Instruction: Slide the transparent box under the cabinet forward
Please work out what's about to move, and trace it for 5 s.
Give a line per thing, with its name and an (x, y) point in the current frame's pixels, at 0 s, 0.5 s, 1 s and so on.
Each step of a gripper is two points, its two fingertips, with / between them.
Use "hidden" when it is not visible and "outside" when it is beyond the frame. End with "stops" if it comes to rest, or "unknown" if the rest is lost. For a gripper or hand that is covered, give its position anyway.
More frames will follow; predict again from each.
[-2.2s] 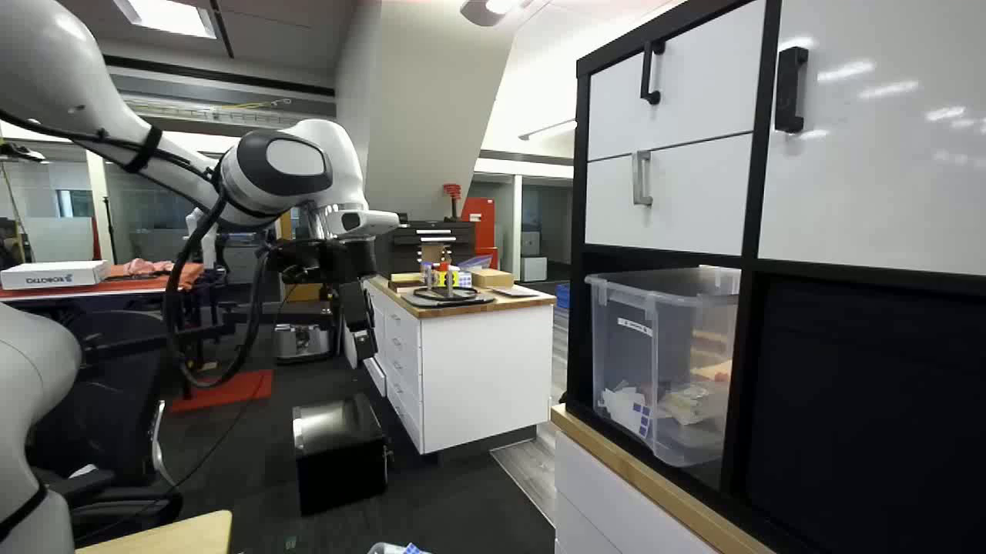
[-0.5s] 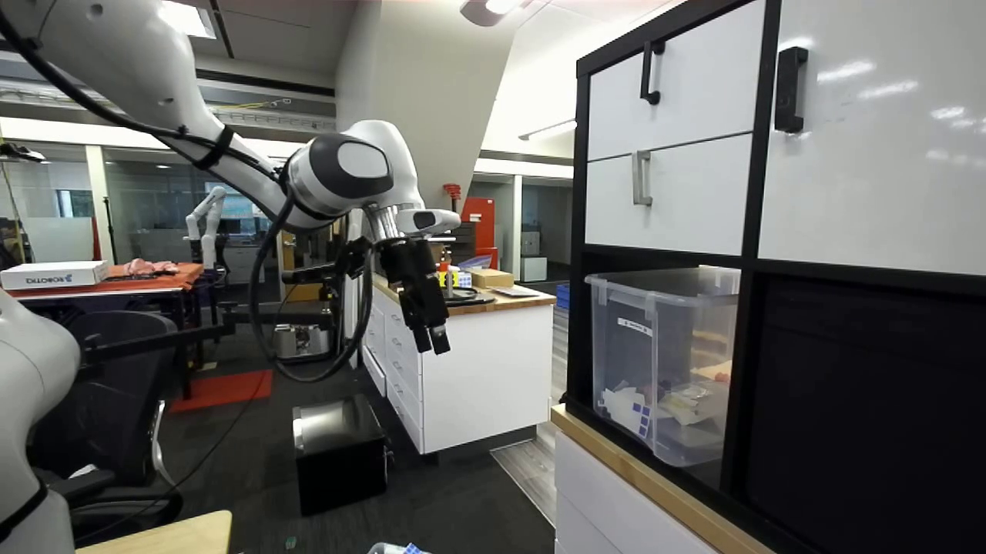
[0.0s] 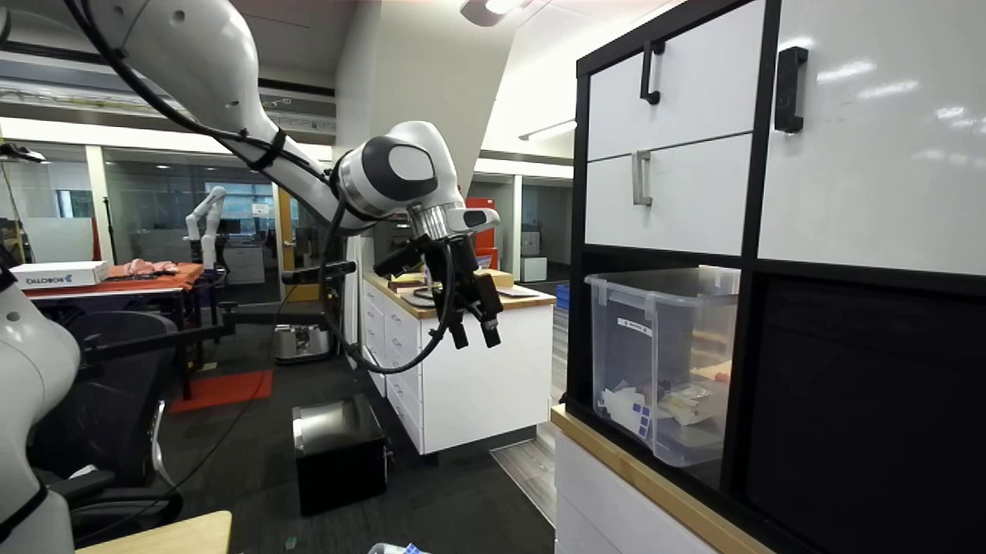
gripper: (492, 344)/(463, 346) (508, 344)/(476, 346) (508, 344)/(475, 346) (514, 347)/(481, 349) (543, 347)/(507, 350) (577, 327)/(535, 336) (595, 296)/(551, 314) (595, 273)/(554, 297) (588, 263)/(550, 292) (593, 261)/(559, 294) (609, 267)/(575, 300)

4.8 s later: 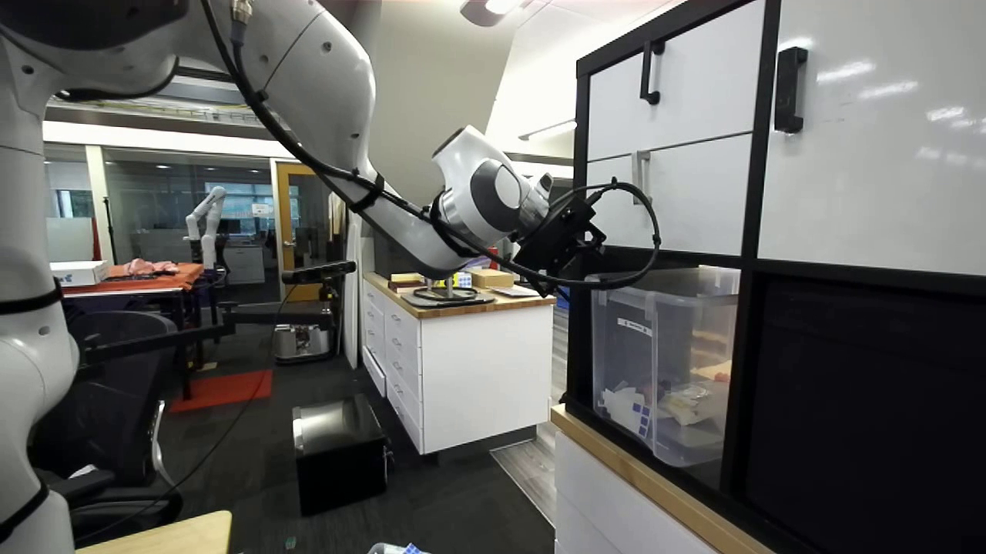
transparent plastic box: (666, 363) (666, 363) (666, 363) (666, 363) (664, 364) (661, 365) (649, 370) (641, 374) stops
gripper: (602, 263)/(569, 297) (616, 272)/(582, 304) (622, 282)/(591, 311) (620, 291)/(602, 307) (619, 291)/(602, 308) (609, 293)/(591, 310) (586, 297)/(567, 315) (565, 292)/(538, 317) (557, 282)/(519, 316) (550, 269)/(505, 296) (546, 262)/(496, 282)

